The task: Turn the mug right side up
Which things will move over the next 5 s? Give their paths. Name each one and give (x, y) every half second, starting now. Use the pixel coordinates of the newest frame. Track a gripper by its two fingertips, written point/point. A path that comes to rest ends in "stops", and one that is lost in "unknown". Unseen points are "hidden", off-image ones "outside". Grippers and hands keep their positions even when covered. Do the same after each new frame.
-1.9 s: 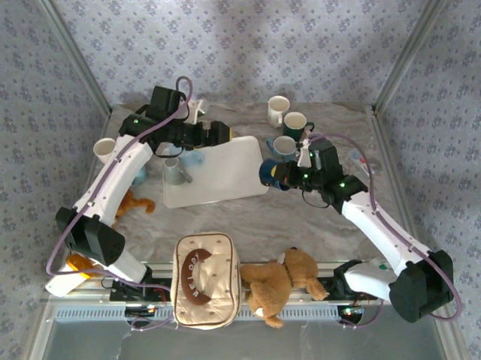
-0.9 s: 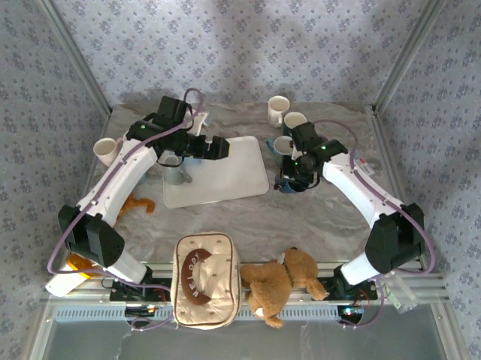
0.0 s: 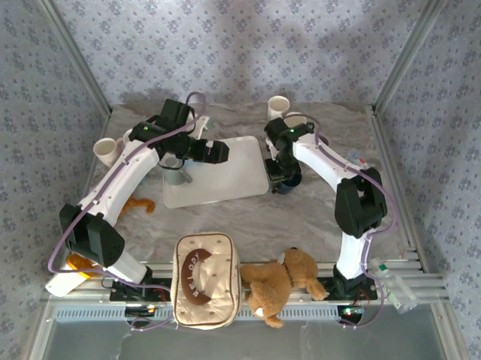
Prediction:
robot's left gripper: (204, 155)/(227, 156) (203, 157)/(226, 158) (203, 157)/(226, 159) (198, 156)/(222, 159) (184, 154)/(211, 157) (156, 167)/(183, 164) (153, 167)/(177, 164) (162, 167)/(182, 164) (163, 168)/(181, 166) (165, 167)/(180, 165) (165, 172)/(180, 169)
robot's right gripper: (276, 180)/(277, 179) (274, 180)/(275, 180) (268, 181)/(277, 178) (271, 171)/(284, 169) (288, 159)/(307, 172) (288, 153)/(305, 168) (285, 155)/(299, 170) (280, 155)/(294, 170) (279, 154)/(293, 169) stops

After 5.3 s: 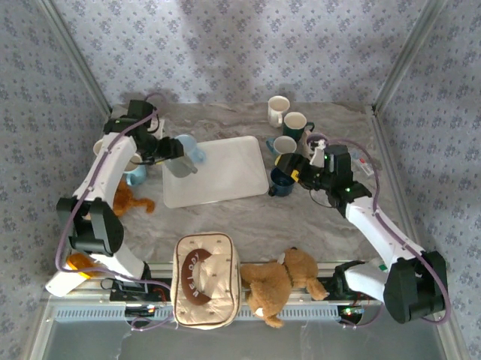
grey mug: (180, 163) (202, 150) (216, 146) (224, 143) (228, 142) (228, 141) (228, 141) (240, 140) (282, 143) (313, 155) (318, 170)
robot's left gripper: (166, 160)/(180, 156) (188, 149)/(199, 141) (201, 147)/(210, 137) (210, 142)/(217, 131) (213, 142)/(219, 130) (214, 142)/(220, 129) (213, 143)/(221, 126) (205, 138)/(219, 121) (187, 141)/(206, 138) (188, 143)/(207, 146) (189, 145)/(208, 148)
robot's right gripper: (276, 161)/(288, 171) (266, 166)/(279, 166) (251, 164)/(262, 161) (243, 166)/(249, 160) (236, 166)/(240, 157) (230, 156)/(233, 149) (230, 153)/(230, 151) (233, 154)/(233, 152) (274, 152)/(276, 152) (306, 158)/(308, 159) (317, 178)/(319, 179)

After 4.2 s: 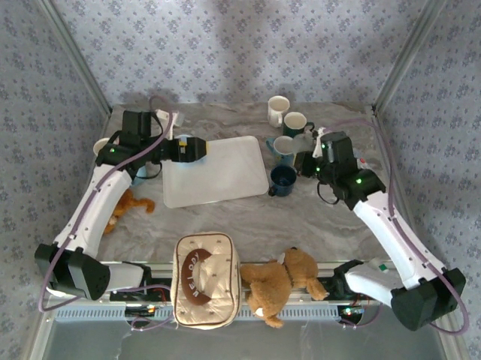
grey mug: (310, 147) (315, 162) (320, 176) (324, 187) (320, 183) (316, 179) (314, 178) (310, 173) stops
robot's left gripper: (187, 147)/(207, 147) (189, 144)/(208, 147) (189, 148)/(209, 151) (188, 156)/(208, 158) (189, 160)/(209, 162) (186, 163)/(207, 165) (185, 165)/(206, 167) (184, 166)/(205, 168) (180, 165)/(203, 166) (170, 162)/(195, 161) (161, 161)/(187, 156)
robot's right gripper: (297, 158)/(300, 159) (310, 169)/(313, 170) (317, 189)/(319, 190) (310, 194)/(313, 194) (305, 182)/(308, 182) (303, 184)/(305, 184) (302, 183)/(305, 183) (298, 175)/(304, 176) (297, 170)/(307, 171) (298, 160)/(318, 164) (299, 153)/(319, 161)

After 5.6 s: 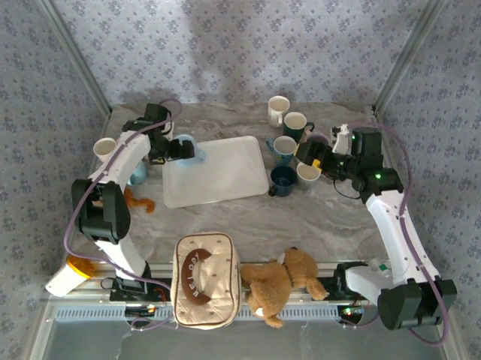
light blue mug: (187, 150) (187, 150) (189, 150) (193, 150) (200, 152) (213, 158) (214, 167) (218, 173) stops
robot's left gripper: (165, 161)/(189, 156) (165, 155)/(180, 148) (173, 154)/(182, 149) (178, 152)/(184, 148) (183, 152)/(187, 149) (198, 159)/(202, 156) (200, 162)/(204, 160) (203, 166)/(207, 164) (206, 165)/(210, 163) (197, 166)/(210, 160) (194, 167)/(208, 160)
robot's right gripper: (296, 152)/(311, 162) (291, 151)/(304, 162) (268, 152)/(282, 162) (262, 145)/(276, 154) (260, 147)/(276, 156) (242, 145)/(259, 151) (241, 148)/(258, 153) (243, 148)/(260, 153) (235, 154)/(252, 159) (230, 158)/(245, 163) (227, 163)/(240, 169)

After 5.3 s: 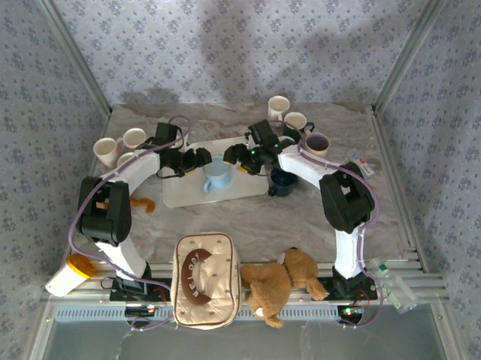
light blue mug: (217, 173) (217, 173) (217, 173) (217, 173) (217, 173) (220, 146) (218, 137) (217, 140) (218, 137) (221, 134) (224, 132)
robot's left gripper: (195, 170)/(210, 162) (194, 181)/(208, 182) (194, 184)/(209, 188) (201, 185)/(211, 189) (209, 188)/(209, 188) (210, 167)/(213, 168) (211, 157)/(214, 157) (212, 157)/(214, 155) (217, 151)/(218, 148) (223, 142)/(224, 139) (227, 142)/(228, 138)
robot's right gripper: (225, 161)/(238, 168) (226, 163)/(239, 171) (227, 160)/(239, 168) (227, 159)/(240, 166) (233, 159)/(246, 165) (253, 169)/(269, 171) (263, 176)/(277, 168) (262, 178)/(276, 162) (250, 172)/(261, 159) (234, 169)/(243, 154) (225, 159)/(232, 143)

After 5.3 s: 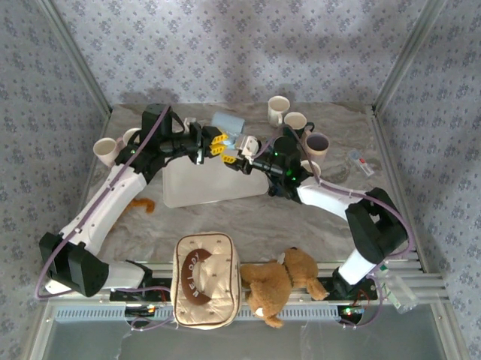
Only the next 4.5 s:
light blue mug: (226, 130) (227, 134) (227, 137) (230, 140) (235, 142) (239, 145) (247, 144) (302, 134) (340, 162) (340, 181)
robot's left gripper: (227, 142)/(227, 138) (227, 146)/(227, 142) (223, 154)/(225, 123) (206, 145)/(212, 116) (183, 146)/(202, 129) (175, 151)/(199, 150) (180, 149)/(203, 155) (183, 148)/(206, 155) (190, 151)/(212, 158) (192, 152)/(214, 160)
robot's right gripper: (221, 154)/(227, 141) (220, 152)/(222, 148) (221, 156)/(223, 152) (221, 156)/(222, 152) (227, 160)/(228, 157) (233, 161)/(235, 158) (242, 160)/(244, 157) (288, 146)/(291, 145) (322, 163)/(326, 164) (323, 188)/(326, 190)

